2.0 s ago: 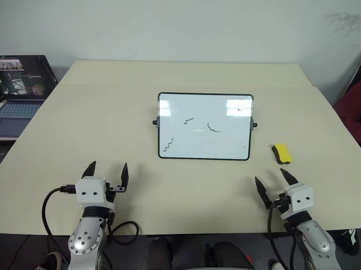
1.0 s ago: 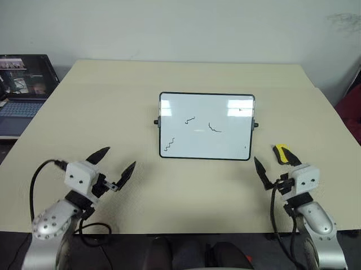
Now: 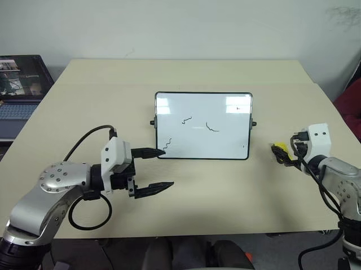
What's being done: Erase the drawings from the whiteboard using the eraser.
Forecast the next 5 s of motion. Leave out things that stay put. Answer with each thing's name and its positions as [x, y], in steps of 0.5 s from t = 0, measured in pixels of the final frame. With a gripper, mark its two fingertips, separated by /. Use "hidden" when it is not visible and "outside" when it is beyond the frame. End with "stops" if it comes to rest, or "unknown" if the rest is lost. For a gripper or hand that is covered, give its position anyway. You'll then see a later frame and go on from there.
yellow and black eraser: [281, 154] [281, 154] [281, 154] [281, 154] [281, 154] [284, 151] [287, 129] [232, 130] [186, 135] hidden hidden
left gripper: [166, 152]/[174, 183] [169, 153]/[176, 183] [169, 153]/[177, 183] [171, 153]/[178, 183] [171, 154]/[179, 183] [171, 154]/[179, 183] [144, 133]/[163, 154] [128, 146]/[147, 164] [120, 156]/[138, 174] [121, 165]/[138, 184] [125, 161]/[142, 181]
right gripper: [271, 146]/[293, 141] [266, 148]/[289, 141] [266, 147]/[289, 142] [269, 147]/[289, 143] [272, 146]/[288, 145] [275, 145]/[290, 143] [278, 121]/[294, 120] [221, 127]/[235, 121] [176, 137]/[185, 125] [167, 141]/[173, 128] [166, 147]/[173, 135]

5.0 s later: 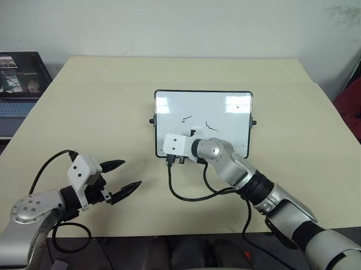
yellow and black eraser: hidden hidden hidden hidden hidden [169, 137] [201, 142] [232, 144] [216, 128] [200, 112] [189, 109]
left gripper: [125, 161]/[142, 181] [126, 163]/[142, 183] [126, 165]/[142, 185] [126, 166]/[143, 186] [127, 164]/[144, 183] [132, 155]/[149, 173] [137, 143]/[155, 161] [138, 131]/[157, 150] stops
right gripper: [166, 147]/[173, 135] [163, 150]/[169, 137] [160, 152]/[166, 139] [159, 154]/[164, 141] [159, 149]/[165, 137] [159, 143]/[167, 130] [190, 144]/[200, 133] [219, 142]/[232, 134] [204, 126]/[217, 117] [191, 112]/[203, 103] [181, 110]/[193, 101]

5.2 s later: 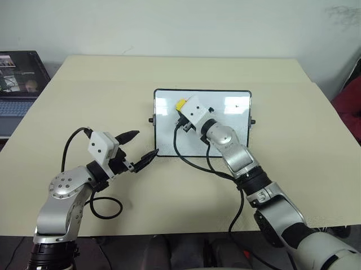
yellow and black eraser: [185, 109] [180, 118] [178, 119] [181, 113] [189, 108] [184, 124] hidden hidden [188, 114] [201, 140] [237, 158]
left gripper: [139, 132]/[159, 149] [141, 132]/[160, 149] [142, 132]/[161, 150] [143, 132]/[162, 150] [144, 132]/[163, 150] [146, 133]/[164, 151] [148, 133]/[166, 152] [149, 134]/[167, 152] [151, 135]/[169, 153] [150, 133]/[168, 150] [147, 127]/[168, 142]
right gripper: [177, 110]/[189, 101] [172, 119]/[184, 109] [171, 120]/[182, 110] [174, 115]/[185, 105] [182, 109]/[193, 98] [178, 123]/[189, 113] [180, 118]/[191, 107] [182, 112]/[193, 101] [181, 117]/[191, 106] [191, 139]/[203, 131] [224, 152]/[239, 149]

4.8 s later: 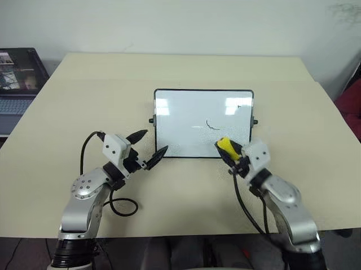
yellow and black eraser: [228, 149] [243, 160] [238, 142] [218, 124] [206, 122] [204, 120] [201, 129] [199, 136] [203, 134] [205, 134] [206, 123]
left gripper: [148, 130]/[168, 146] [152, 126]/[172, 142] [160, 127]/[178, 146] [163, 130]/[180, 150] stops
right gripper: [215, 144]/[230, 140] [231, 153]/[246, 150] [228, 137]/[242, 132] [210, 123]/[221, 115] [198, 122]/[209, 114] [196, 120]/[207, 112] [194, 129]/[204, 120] [192, 136]/[202, 127] [196, 135]/[206, 125] [198, 136]/[208, 126] [198, 126]/[209, 115]

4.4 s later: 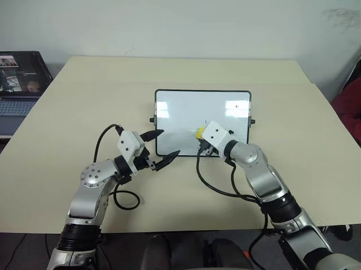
yellow and black eraser: [205, 136] [206, 125] [206, 115] [205, 112] [188, 137] [220, 127] [250, 168] [244, 133] [238, 106] [234, 116] [231, 133]
left gripper: [164, 130]/[180, 150] [165, 131]/[180, 150] [165, 131]/[181, 151] [165, 131]/[181, 151] [164, 133]/[180, 152] [167, 130]/[184, 150] [175, 128]/[192, 148] [178, 129]/[194, 150] [177, 131]/[193, 151] [176, 133]/[193, 152] [175, 133]/[192, 153]
right gripper: [198, 138]/[208, 128] [198, 128]/[208, 117] [199, 117]/[209, 107] [197, 114]/[208, 103] [181, 140]/[191, 129] [209, 125]/[223, 117] [240, 166]/[254, 160] [235, 130]/[250, 125] [230, 103]/[244, 98] [226, 113]/[239, 108] [223, 131]/[236, 126]

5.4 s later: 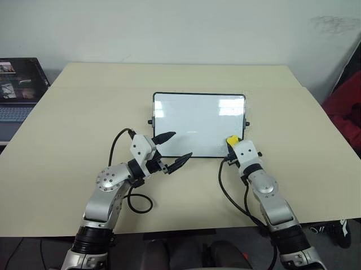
yellow and black eraser: [235, 146] [232, 102] [234, 112] [233, 120] [238, 109] [236, 114] [242, 130] [245, 153] [249, 151] [250, 142] [269, 144]
left gripper: [175, 133]/[192, 152] [175, 133]/[192, 152] [174, 134]/[191, 154] [174, 135]/[191, 155] [175, 134]/[191, 154] [175, 135]/[191, 155] [175, 136]/[191, 157] [177, 142]/[192, 162] stops
right gripper: [227, 143]/[240, 138] [222, 100]/[237, 94] [225, 110]/[239, 104] [225, 119]/[237, 113] [230, 107]/[243, 101] [228, 113]/[241, 107] [233, 129]/[246, 122] [236, 153]/[249, 146] [240, 151]/[253, 144] [241, 142]/[255, 135] [259, 143]/[274, 136]

